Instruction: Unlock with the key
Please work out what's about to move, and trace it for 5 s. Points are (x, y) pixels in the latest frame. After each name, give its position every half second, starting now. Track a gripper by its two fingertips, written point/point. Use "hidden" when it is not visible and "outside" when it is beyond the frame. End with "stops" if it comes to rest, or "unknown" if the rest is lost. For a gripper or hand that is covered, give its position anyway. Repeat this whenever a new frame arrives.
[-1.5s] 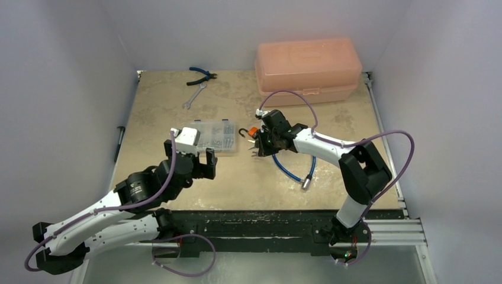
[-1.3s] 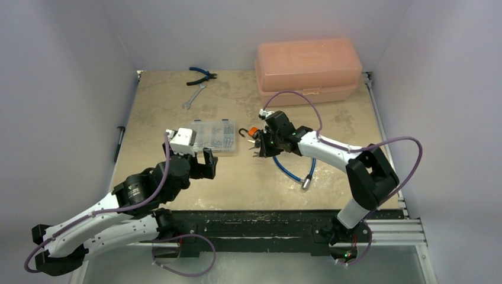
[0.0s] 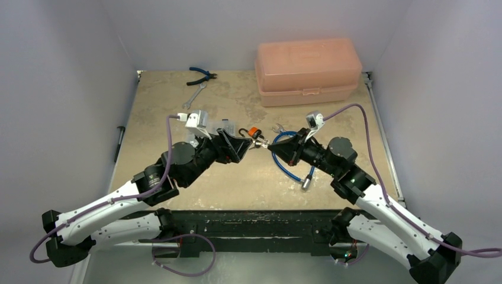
small silver keys on a ring: (261, 144) (265, 146) (269, 148) (268, 150) (267, 152) (266, 155) (266, 155) (266, 155) (269, 158) stops
robot's left gripper: (236, 138)/(251, 139) (253, 136)/(262, 139) (263, 141)/(268, 143) (267, 142)/(268, 143) (268, 144)/(268, 144) (267, 146)/(268, 147) (268, 148)/(268, 148) (265, 148)/(265, 148) (269, 155)/(269, 155) stops
robot's right gripper: (270, 146)/(270, 146) (273, 150)/(273, 149) (274, 151)/(274, 151) (273, 153)/(273, 153) (274, 155)/(274, 154) (274, 155)/(274, 155) (271, 160)/(276, 150) (271, 163)/(278, 147) (267, 164)/(271, 152) (267, 164)/(270, 154) (267, 165)/(269, 157)

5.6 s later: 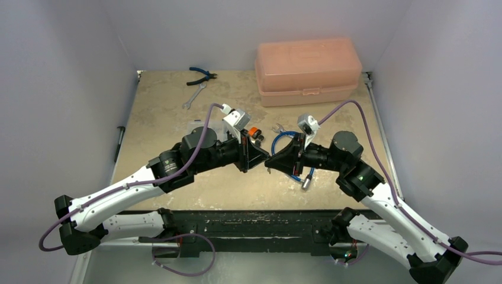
small silver keys on a ring: (269, 164) (271, 159) (283, 150) (297, 150) (310, 150) (310, 151) (308, 152) (307, 152) (304, 152) stops
blue cable lock: (294, 159) (294, 159) (294, 159) (294, 159) (294, 159) (293, 164) (293, 168) (274, 162) (242, 165) (236, 167) (235, 169)
robot's left gripper: (269, 155)/(269, 155) (261, 147)/(274, 158) (250, 142)/(269, 151) (260, 148)/(278, 152) (269, 149)/(280, 150) (273, 150)/(274, 150) (273, 155)/(273, 155) (253, 152)/(254, 152) (218, 169)/(218, 169) (205, 184)/(216, 171) (208, 174)/(227, 163)
robot's right gripper: (267, 164)/(267, 163) (268, 163)/(268, 163) (288, 149)/(288, 149) (308, 149)/(308, 149) (310, 151)/(310, 151) (309, 152)/(309, 152) (308, 152)/(308, 152) (307, 153)/(307, 153) (304, 152)/(304, 152) stops

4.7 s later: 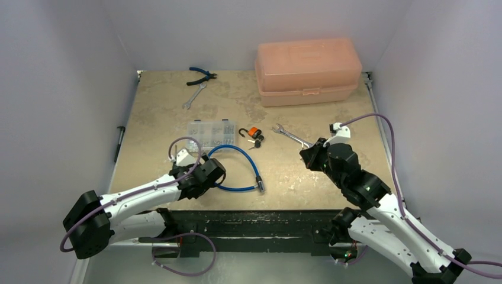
small silver keys on a ring: (302, 151) (302, 151) (304, 153) (304, 154) (304, 155) (301, 156) (289, 158) (275, 164) (265, 171) (259, 178) (257, 179)
blue cable lock: (235, 169) (235, 169) (235, 169) (235, 168) (235, 167) (236, 165) (231, 162) (226, 158) stops
robot's left gripper: (202, 186)/(217, 171) (219, 169)/(238, 162) (242, 168)/(259, 165) (252, 171)/(266, 168) (256, 172)/(261, 171) (258, 171)/(259, 171) (249, 163)/(250, 162) (242, 153)/(242, 153) stops
robot's right gripper: (302, 152)/(302, 152) (303, 152)/(303, 152) (304, 153)/(304, 153) (304, 155)/(304, 155) (303, 156)/(303, 156) (303, 156)/(303, 156) (288, 158)/(288, 158) (273, 165)/(273, 165) (265, 173)/(265, 173) (258, 179)/(258, 179) (256, 178)/(256, 178)

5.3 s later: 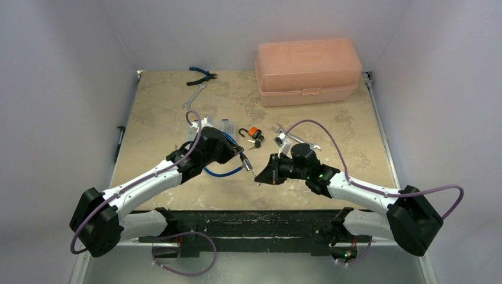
small silver keys on a ring: (256, 180) (256, 179) (255, 177) (255, 177) (255, 176) (255, 175) (255, 175) (254, 173) (254, 173) (253, 171) (253, 168)
robot's right gripper: (256, 180)/(256, 180) (255, 178)/(255, 178) (254, 177)/(254, 177) (255, 176)/(255, 176) (255, 175)/(255, 175) (254, 174)/(254, 174) (254, 173)/(254, 173) (253, 172)/(253, 172) (253, 171)/(253, 171) stops

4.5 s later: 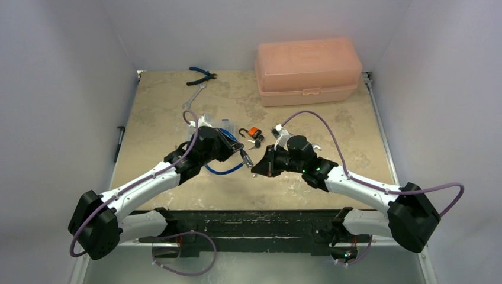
small silver keys on a ring: (253, 171) (253, 168) (253, 165) (253, 161) (254, 157) (256, 155) (257, 156) (258, 164) (261, 167) (262, 172) (259, 173)
blue cable lock: (225, 151) (225, 147) (227, 141) (230, 131) (234, 120) (236, 115) (236, 113) (234, 116) (238, 121) (241, 128) (236, 132)
robot's left gripper: (241, 147)/(242, 146) (242, 145)/(242, 144) (244, 138)/(244, 138) (247, 132)/(247, 132) (249, 123)/(249, 123) (248, 120)/(249, 120) (248, 123)/(248, 123) (249, 133)/(249, 134) (250, 134)/(250, 135) (254, 139)/(255, 139) (250, 137)/(251, 137)
robot's right gripper: (253, 169)/(253, 169) (252, 167)/(252, 167) (251, 162)/(251, 162) (253, 159)/(253, 159) (252, 152)/(252, 152) (256, 149)/(256, 149) (257, 154)/(257, 154) (258, 161)/(258, 161) (260, 164)/(260, 164) (273, 163)/(265, 157) (266, 148)/(271, 140)

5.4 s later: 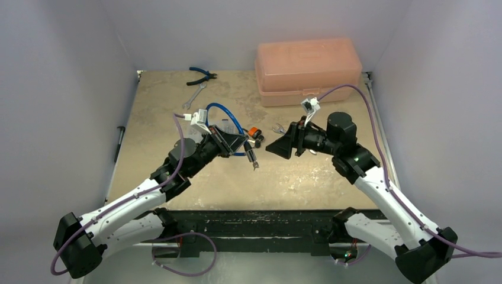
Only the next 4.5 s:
small silver keys on a ring: (256, 166) (255, 167) (253, 166) (251, 168) (255, 171) (265, 167) (267, 169) (266, 168) (280, 162) (287, 166)
blue cable lock: (231, 133) (227, 135) (225, 136) (225, 136) (229, 144) (236, 145) (238, 149) (237, 159) (241, 164) (244, 166)
robot's left gripper: (246, 136)/(246, 136) (244, 138)/(244, 137) (244, 138)/(244, 138) (243, 139)/(243, 139) (237, 143)/(250, 142) (222, 140)/(238, 148) (234, 155)/(247, 170) (243, 155)/(252, 175) (232, 150)/(245, 166) (210, 159)/(229, 163)
robot's right gripper: (267, 148)/(275, 142) (253, 158)/(262, 153) (245, 160)/(254, 156) (246, 160)/(249, 159) (248, 163)/(251, 161) (259, 156)/(262, 156) (263, 159)/(266, 160) (262, 158)/(264, 158) (276, 153)/(279, 154) (284, 155)/(287, 156)

